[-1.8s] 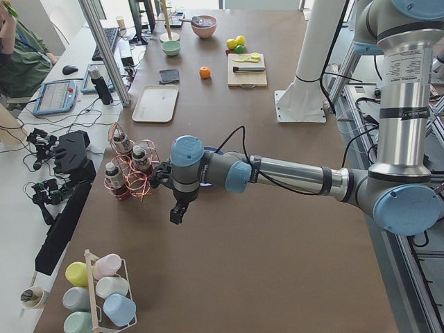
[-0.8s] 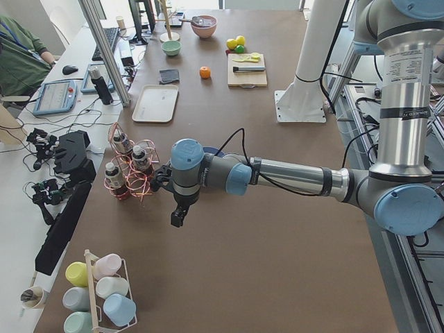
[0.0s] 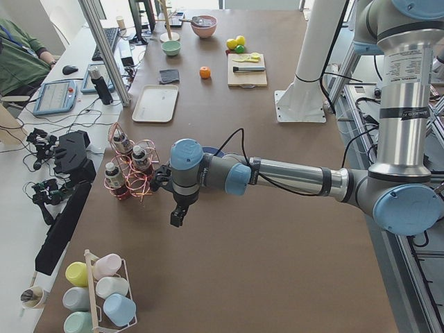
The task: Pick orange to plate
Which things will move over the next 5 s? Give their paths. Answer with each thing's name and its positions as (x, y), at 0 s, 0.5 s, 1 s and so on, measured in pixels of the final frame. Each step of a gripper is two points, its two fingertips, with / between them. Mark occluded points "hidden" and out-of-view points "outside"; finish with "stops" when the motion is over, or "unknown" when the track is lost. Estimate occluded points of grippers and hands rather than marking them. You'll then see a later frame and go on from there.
robot's left gripper: (179, 223)/(192, 203) (179, 223)/(191, 202) (179, 222)/(191, 202) (177, 219)/(190, 198) (174, 213)/(185, 193) (174, 213)/(184, 192) (174, 221)/(185, 200) (186, 202)/(193, 182) (200, 186)/(202, 167) (204, 188)/(205, 170) (206, 190)/(208, 172)

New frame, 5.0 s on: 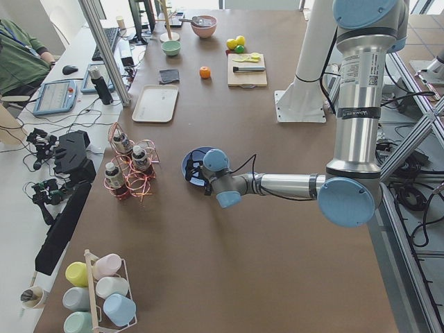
blue plate: (205, 166) (205, 166) (208, 164) (212, 161) (212, 150) (205, 129) (200, 111) (209, 102) (218, 96) (220, 99) (220, 101)
robot's left gripper: (206, 190)/(208, 172) (209, 191)/(211, 174) (212, 189)/(213, 180) (213, 182)/(213, 181) (211, 176)/(211, 176) (205, 153)/(205, 152) (196, 126)/(196, 126) (206, 112)/(206, 111) (218, 110)/(218, 110) (220, 113)/(220, 113) (221, 115)/(221, 114)
robot's right gripper: outside outside outside outside outside outside (201, 15)/(203, 10) (200, 34)/(202, 28) (201, 50)/(203, 43) (201, 59)/(203, 53) (202, 68)/(204, 60)

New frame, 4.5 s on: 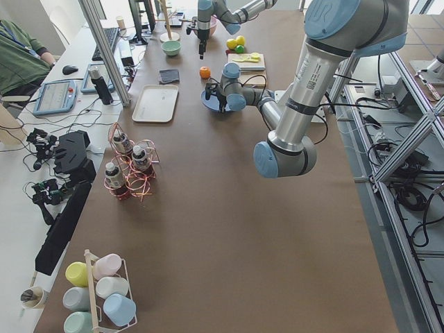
orange: (205, 72) (205, 72) (205, 72) (204, 72) (203, 70) (201, 67) (205, 72) (212, 83) (218, 94) (218, 97) (219, 100)
robot's left gripper: (220, 113)/(220, 112) (220, 115)/(221, 114) (221, 115)/(221, 114) (219, 118)/(220, 112) (219, 120)/(220, 107) (218, 121)/(220, 108) (207, 132)/(210, 119) (194, 156)/(202, 142) (190, 180)/(199, 164) (187, 192)/(196, 174) (187, 192)/(196, 174)
robot's right gripper: (201, 59)/(203, 52) (202, 67)/(204, 60) (202, 72)/(204, 64) (202, 76)/(204, 68) (203, 77)/(205, 70) (200, 73)/(202, 66) (203, 76)/(205, 70) (212, 90)/(214, 83) (217, 101)/(218, 93) (218, 106)/(219, 98) (215, 98)/(217, 89)

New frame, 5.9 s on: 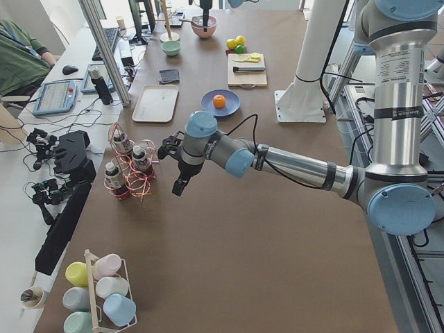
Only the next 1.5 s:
robot's left gripper: (178, 194)/(190, 176) (178, 225)/(192, 205) (186, 243)/(199, 220) (185, 243)/(198, 221)
robot's right gripper: (205, 32)/(206, 25) (211, 7)/(211, 1) outside outside

